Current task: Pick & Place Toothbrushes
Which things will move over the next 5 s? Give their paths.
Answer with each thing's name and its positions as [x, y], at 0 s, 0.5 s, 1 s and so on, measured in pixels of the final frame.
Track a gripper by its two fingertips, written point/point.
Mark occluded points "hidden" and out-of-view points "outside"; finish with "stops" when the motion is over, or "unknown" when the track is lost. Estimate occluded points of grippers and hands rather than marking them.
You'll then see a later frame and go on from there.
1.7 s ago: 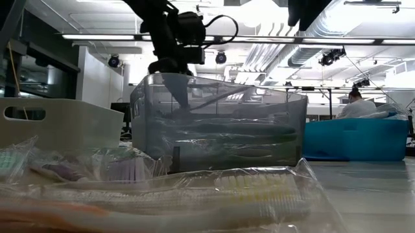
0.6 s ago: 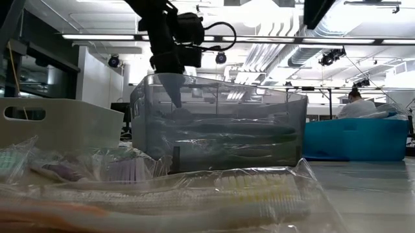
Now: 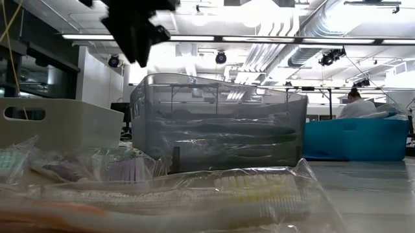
wrapped pale toothbrush: [81, 161] [81, 161] [81, 161] [81, 161] [81, 161] [79, 161] [71, 137] [92, 83] [133, 10] [169, 51] [205, 92]
robot's left gripper: [143, 68]/[134, 64] [122, 57]/[105, 54] [100, 108]/[62, 109] [80, 143]/[37, 147] [76, 157]/[41, 162] [58, 163]/[53, 164] [53, 148]/[53, 148] [50, 71]/[50, 71] [141, 1]/[141, 1] [196, 49]/[196, 49] [204, 93]/[204, 93]

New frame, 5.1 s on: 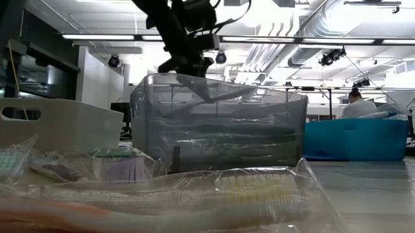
wrapped pale toothbrush: [213, 100] [214, 114] [215, 122] stops
wrapped gray toothbrush: hidden hidden hidden hidden hidden hidden hidden hidden hidden [9, 68] [112, 41]
robot's left gripper: [206, 98]/[206, 98] [206, 108]/[206, 108] [202, 108]/[198, 110] [185, 83]/[179, 82] [137, 76]/[128, 75] [46, 67]/outside outside outside outside outside [143, 21]/[142, 20]
robot's right gripper: outside outside/[303, 2] [294, 3]/[300, 8] [299, 0]/[304, 6] outside outside outside stops

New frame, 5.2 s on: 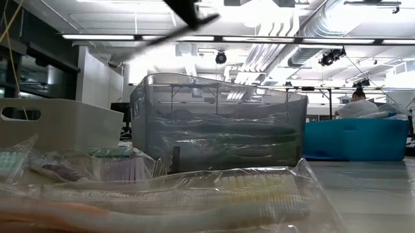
wrapped gray toothbrush: [167, 38] [207, 77] [209, 90] [211, 103] [212, 115] [213, 121] stops
robot's left gripper: [192, 29]/[191, 28] [228, 65]/[228, 65] [233, 95]/[233, 95] [231, 101]/[231, 101] [230, 104]/[230, 105] [225, 102]/[224, 103] [201, 77]/[200, 76] [138, 49]/[138, 49] [49, 81]/[48, 81] [63, 133]/[17, 136] [50, 165]/[11, 172]

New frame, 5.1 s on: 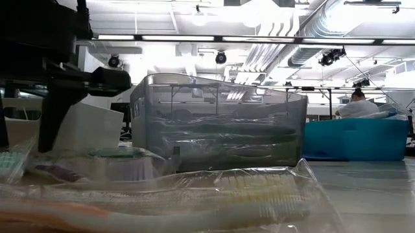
wrapped purple toothbrush: [92, 172] [104, 118] [115, 64] [164, 48] [222, 64] [223, 99] [224, 110] [225, 115] stops
wrapped orange and white toothbrush: [156, 207] [154, 215] [153, 223] stops
robot's left gripper: [45, 166]/[14, 171] [37, 165]/[32, 166] [50, 130]/[49, 130] [141, 36]/[141, 36] [185, 68]/[185, 68] [191, 98]/[191, 98] [188, 113]/[188, 113] [194, 103]/[189, 106] [190, 91]/[185, 92] [172, 97]/[168, 97] [160, 124]/[156, 125]

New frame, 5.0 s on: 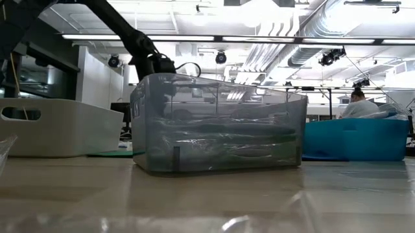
wrapped green toothbrush: hidden hidden hidden hidden hidden [159, 95] [173, 59] [192, 32] [204, 19] [209, 13] [207, 9]
robot's left gripper: [160, 124]/[156, 125] [162, 132]/[158, 134] [161, 142]/[156, 144] [157, 143]/[157, 144] [155, 132]/[155, 132] [169, 83]/[169, 83] [183, 49]/[183, 49] [200, 19]/[200, 19] outside outside outside
robot's right gripper: outside outside outside outside outside [293, 4]/[299, 8] [255, 9]/[257, 15] [224, 23]/[226, 30] [209, 9]/[213, 15] [205, 6]/[210, 11] [205, 5]/[206, 7]

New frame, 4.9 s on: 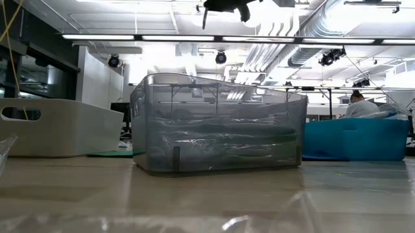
wrapped green toothbrush: [206, 9] [209, 9] [235, 1] [279, 3] [271, 10] [227, 49] [236, 56] [239, 39] [236, 53] [229, 74] [225, 88]
robot's right gripper: [206, 6]/[206, 7] [209, 9]/[209, 11] outside outside [254, 0]/[253, 5] [237, 59]/[237, 62] [249, 86]/[249, 87] [250, 50]/[250, 53] [262, 70]/[261, 72] [242, 84]/[242, 86] [249, 91]/[248, 94]

